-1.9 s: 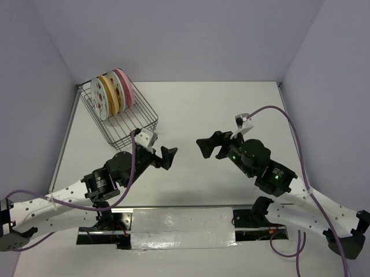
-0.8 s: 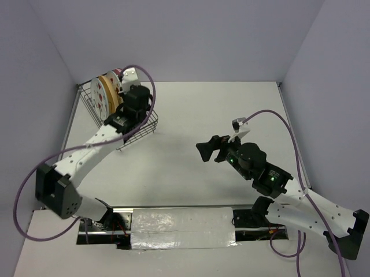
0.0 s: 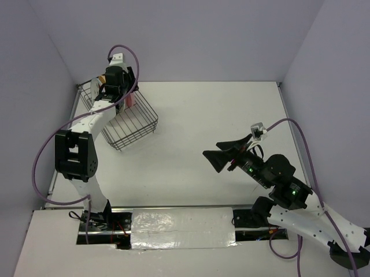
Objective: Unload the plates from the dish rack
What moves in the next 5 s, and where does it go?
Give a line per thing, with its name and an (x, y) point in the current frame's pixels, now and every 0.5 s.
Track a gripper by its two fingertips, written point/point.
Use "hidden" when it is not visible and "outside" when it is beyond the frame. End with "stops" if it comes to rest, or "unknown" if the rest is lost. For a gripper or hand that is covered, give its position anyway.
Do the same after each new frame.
pink plate: (124, 88) (124, 88) (124, 88) (124, 88) (125, 89) (129, 94) (131, 96) (125, 78) (134, 64) (161, 87) (174, 106)
white watermelon-pattern plate: (116, 91) (116, 91) (116, 91) (116, 91) (116, 92) (120, 98) (121, 100) stops
white watermelon-pattern plate: (99, 99) (99, 99) (99, 99) (99, 99) (99, 100) (102, 104) (103, 106) (103, 106) hidden (103, 106) (103, 106)
yellow plate: (109, 95) (109, 95) (109, 95) (109, 95) (109, 96) (112, 101) (114, 103) stops
robot's left gripper: (128, 83)/(137, 81) (126, 84)/(135, 82) (122, 86)/(131, 83) (129, 86)/(133, 86) (128, 83)/(132, 82) (131, 87)/(134, 86) (133, 89)/(136, 88) (125, 71)/(128, 70) (131, 57)/(133, 56) (176, 82)/(178, 82) (185, 110)/(186, 111)
robot's right gripper: (202, 150)/(215, 143) (196, 152)/(209, 145) (195, 152)/(209, 145) (195, 152)/(209, 144) (193, 155)/(206, 146) (194, 153)/(208, 145) (197, 149)/(212, 142) (198, 149)/(213, 142) (198, 149)/(213, 142) (213, 138)/(230, 136) (230, 135)/(245, 136)

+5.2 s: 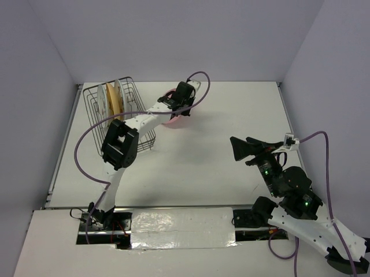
pink plate: (173, 106) (176, 110) stops
white watermelon-pattern plate: (121, 100) (121, 100) (121, 100) (121, 100) (121, 100) (121, 100) (122, 100) (122, 99) (121, 97) (121, 88) (136, 76)
robot's left gripper: (185, 110)/(187, 110) (191, 119)/(195, 121) (188, 119)/(193, 121) (131, 77)/(139, 76) (120, 90)/(128, 88) (120, 99)/(129, 97) (125, 97)/(128, 97) (123, 94)/(126, 93) (121, 90)/(124, 89) (121, 86)/(123, 85) (129, 70)/(131, 69)
robot's right gripper: (230, 135)/(245, 136) (227, 136)/(242, 136) (226, 137)/(241, 137) (222, 139)/(238, 137) stops

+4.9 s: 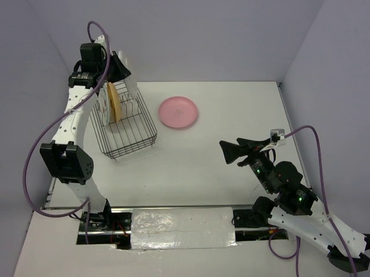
white watermelon-pattern plate: (128, 75) (170, 79) (201, 130) (212, 149) (211, 148) (209, 149) (210, 132) (224, 113) (231, 105) (237, 106) (227, 109)
robot's left gripper: (126, 73)/(129, 72) (164, 78)/(167, 78) (202, 139)/(205, 141) (209, 161)/(211, 164) (206, 160)/(208, 163) (205, 162)/(207, 167) (187, 144)/(204, 163) (165, 142)/(187, 154) stops
robot's right gripper: (219, 140)/(236, 137) (226, 131)/(243, 133) (230, 128)/(244, 136) (223, 131)/(237, 141) (212, 140)/(224, 149) (211, 145)/(219, 149) (214, 129)/(221, 133) (228, 109)/(234, 114) (237, 101)/(242, 105) (242, 102)/(248, 108) (233, 111)/(239, 118)

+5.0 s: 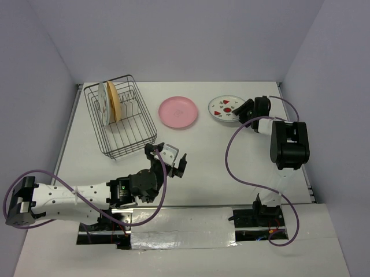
white watermelon-pattern plate: (103, 104) (103, 104) (103, 104) (103, 104) (103, 104) (103, 104) (103, 104) (101, 101) (98, 94) (94, 86) (152, 83)
robot's left gripper: (164, 143)/(185, 153) (159, 140)/(182, 149) (122, 105)/(144, 101) (93, 100)/(103, 95) (94, 105)/(106, 101) (98, 107)/(108, 104) (102, 103)/(110, 102) (104, 98)/(106, 98) (100, 89)/(102, 88) (92, 75)/(95, 74) (146, 74)/(149, 75)
robot's right gripper: (233, 111)/(239, 118) (233, 117)/(240, 125) (230, 127)/(238, 137) (233, 114)/(241, 121) (233, 114)/(241, 122) (236, 112)/(245, 120) (237, 112)/(246, 120) (238, 112)/(247, 119) (239, 111)/(248, 118) (239, 111)/(248, 119) (235, 112)/(244, 119)

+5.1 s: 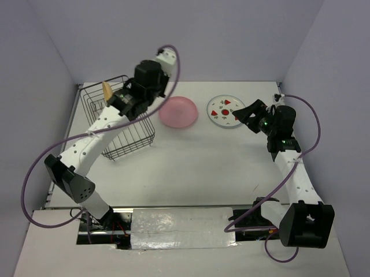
white watermelon-pattern plate: (161, 83) (199, 119) (206, 127) (205, 129) (211, 120) (227, 102) (231, 96) (230, 101) (229, 105) (227, 106) (227, 107)
robot's left gripper: (158, 79)/(161, 81) (205, 129)/(207, 131) (213, 138)/(214, 141) (213, 143)/(214, 146) (197, 126)/(211, 143) (177, 143)/(194, 155) (175, 142)/(193, 153) stops
robot's right gripper: (233, 112)/(242, 119) (228, 110)/(233, 117) (225, 112)/(229, 120) (217, 121)/(218, 123) (218, 119)/(219, 121) (239, 103)/(240, 104) (243, 93)/(244, 94) (240, 98)/(241, 99) (237, 101)/(241, 105) (235, 102)/(242, 108) (236, 106)/(244, 113)

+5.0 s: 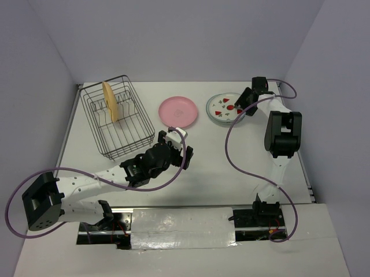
yellow plate: (110, 102) (110, 102) (110, 102) (110, 102) (110, 102) (110, 102) (110, 102) (110, 102) (110, 102) (107, 96) (100, 82)
robot's left gripper: (175, 142)/(192, 153) (173, 141)/(191, 152) (172, 141)/(190, 151) (172, 141)/(190, 150) (172, 141)/(188, 149) (161, 112)/(168, 112) (104, 90)/(113, 86) (100, 92)/(107, 89) (107, 95)/(112, 92) (111, 92)/(111, 92) (106, 74)/(106, 74)
robot's right gripper: (236, 107)/(244, 113) (238, 111)/(249, 118) (238, 109)/(250, 116) (233, 109)/(244, 115) (236, 112)/(247, 118) (237, 103)/(248, 111) (201, 119)/(212, 119) (206, 122)/(217, 120) (206, 123)/(218, 121) (207, 123)/(218, 122) (209, 122)/(221, 120)

